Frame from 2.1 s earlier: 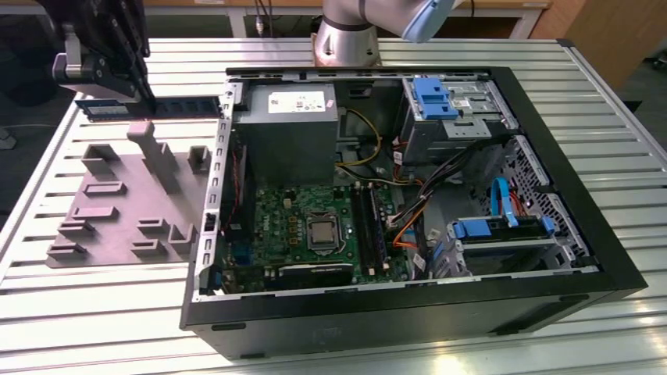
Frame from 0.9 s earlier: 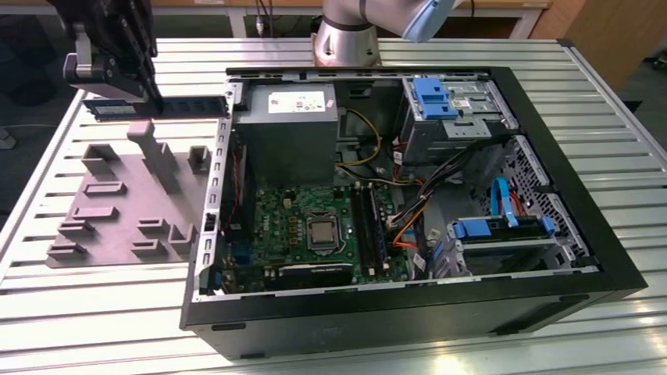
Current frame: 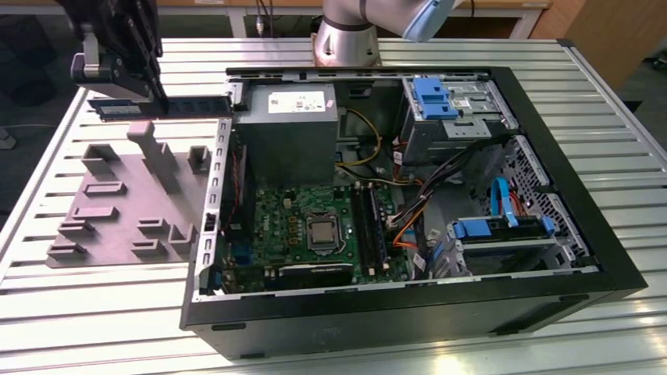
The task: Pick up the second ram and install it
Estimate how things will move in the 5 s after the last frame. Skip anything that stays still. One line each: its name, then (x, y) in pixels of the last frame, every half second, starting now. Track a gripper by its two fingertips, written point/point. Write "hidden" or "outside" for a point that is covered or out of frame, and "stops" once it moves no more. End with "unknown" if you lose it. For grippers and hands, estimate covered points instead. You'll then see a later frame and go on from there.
blue RAM stick: (162, 107) (164, 107) (166, 107) (169, 107) (173, 107) (176, 107) (179, 107) (183, 107) (188, 107) (193, 107) (197, 107)
gripper: (161, 118)/(160, 121) (164, 118)/(163, 121) (167, 118)/(166, 121) (170, 118)/(169, 121) (172, 118)/(172, 121) (175, 118)/(174, 121) (178, 117)/(177, 120) (182, 117)/(181, 120) (186, 117)/(186, 120) (191, 117)/(191, 120) (196, 117)/(195, 120)

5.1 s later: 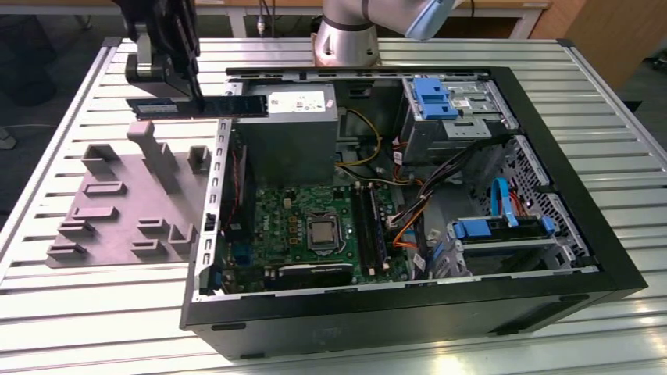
blue RAM stick: (198, 107) (211, 107) (223, 107) (236, 107) (248, 106) (260, 106) (272, 106) (290, 108) (311, 109) (327, 110) (341, 111)
gripper: (196, 117)/(196, 120) (199, 117)/(198, 120) (208, 117)/(207, 119) (221, 116)/(220, 119) (241, 116)/(241, 119) (257, 115)/(256, 118) (268, 116)/(268, 119) (287, 117)/(287, 119) (305, 118)/(305, 121) (323, 119)/(323, 122) (339, 120)/(340, 123)

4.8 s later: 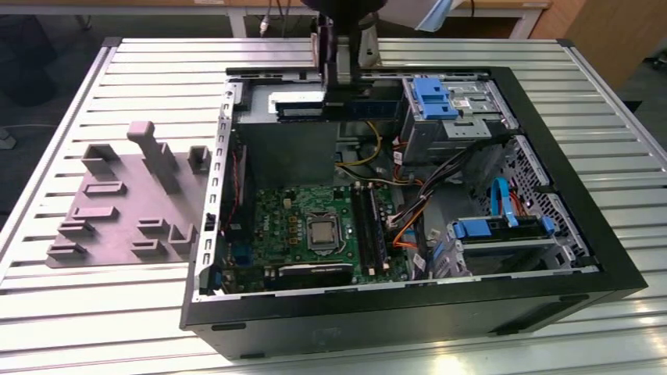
blue RAM stick: (338, 110) (347, 112) (356, 113) (365, 114) (372, 115) stops
gripper: (333, 120)/(333, 123) (350, 121)/(350, 124) (364, 123)/(364, 126) stops

